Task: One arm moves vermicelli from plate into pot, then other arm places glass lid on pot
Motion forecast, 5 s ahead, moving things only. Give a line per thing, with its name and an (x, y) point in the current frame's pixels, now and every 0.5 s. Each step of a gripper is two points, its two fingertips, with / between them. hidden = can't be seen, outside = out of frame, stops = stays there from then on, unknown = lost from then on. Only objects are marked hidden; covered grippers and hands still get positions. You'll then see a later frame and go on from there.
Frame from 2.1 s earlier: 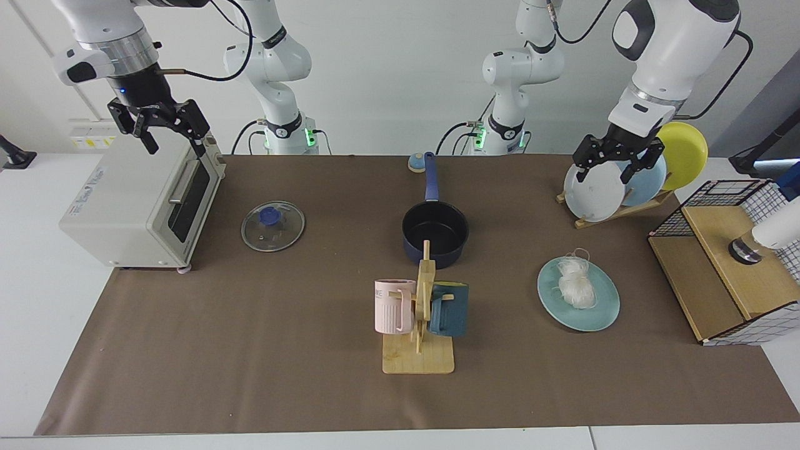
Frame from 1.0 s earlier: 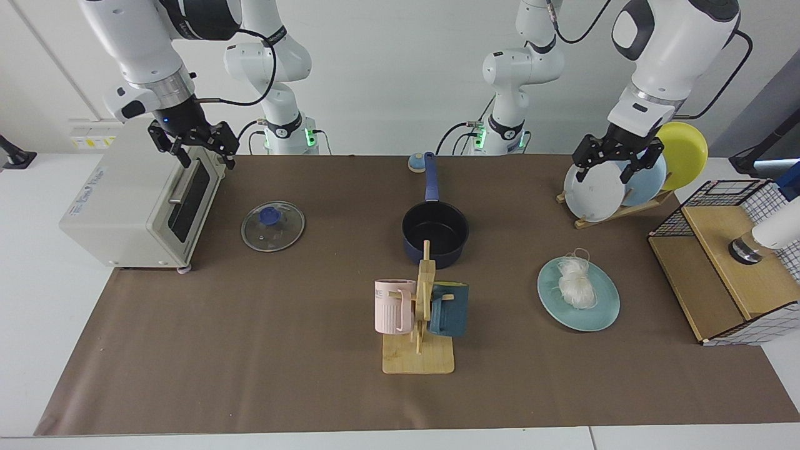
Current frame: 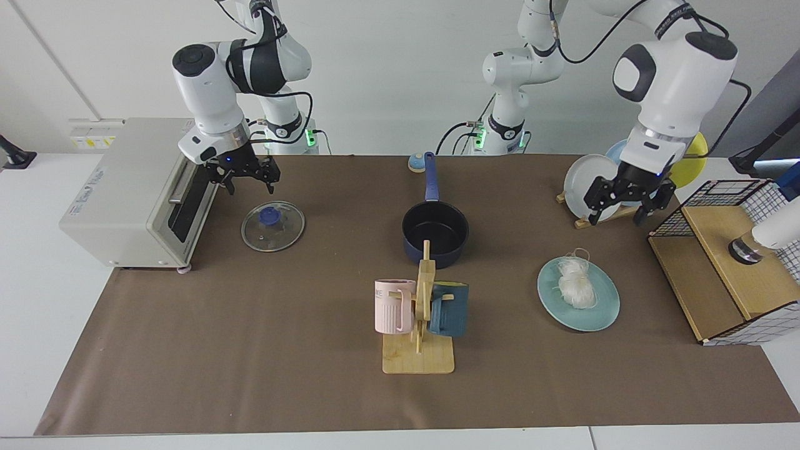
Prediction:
glass lid with blue knob: (272, 226) (272, 226) (272, 226) (272, 226) (266, 222) (260, 209) (251, 181) (246, 176) (240, 191) (253, 195) (278, 186)
white vermicelli bundle: (576, 283) (576, 283) (576, 285) (578, 286) (577, 286) (563, 269) (501, 219) (462, 216) (438, 229) (432, 235) (430, 236)
left gripper: (231, 194)/(271, 194) (242, 211)/(280, 210) (247, 220)/(282, 219) (255, 223)/(281, 220) (253, 216)/(273, 214) (246, 202)/(267, 201) (236, 173)/(259, 172) (230, 167)/(254, 167) (223, 181)/(249, 181) (235, 186)/(261, 186) (261, 179)/(286, 179)
right gripper: (592, 222)/(636, 224) (578, 272)/(618, 271) (559, 288)/(596, 287) (559, 295)/(593, 292) (565, 293)/(587, 289) (552, 274)/(572, 270) (489, 217)/(510, 214) (450, 211)/(472, 210) (428, 226)/(447, 227) (421, 233)/(444, 235) (419, 234)/(449, 238)

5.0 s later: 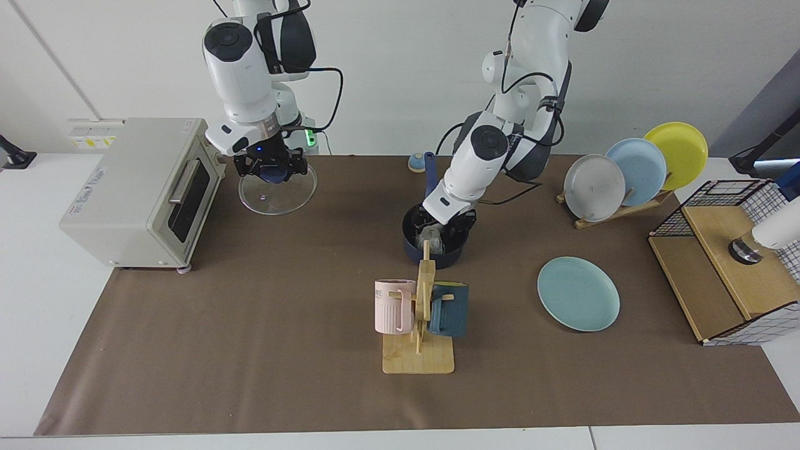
glass lid with blue knob: (278, 186) (327, 190) (408, 196) (437, 214) (438, 223) stops
left gripper: (261, 179)/(286, 179) (313, 183)/(338, 183) (398, 189)/(422, 190) (428, 204)/(451, 206) (428, 215)/(451, 218) (426, 219)/(450, 222) (424, 222)/(451, 225) (421, 221)/(456, 225) (379, 193)/(420, 200) (301, 170)/(344, 176) (232, 165)/(278, 168)
right gripper: (419, 234)/(449, 238) (474, 215)/(508, 218) (566, 185)/(606, 185) (578, 180)/(621, 179) (579, 180)/(622, 179) (583, 180)/(626, 179) (588, 181)/(631, 179) stops

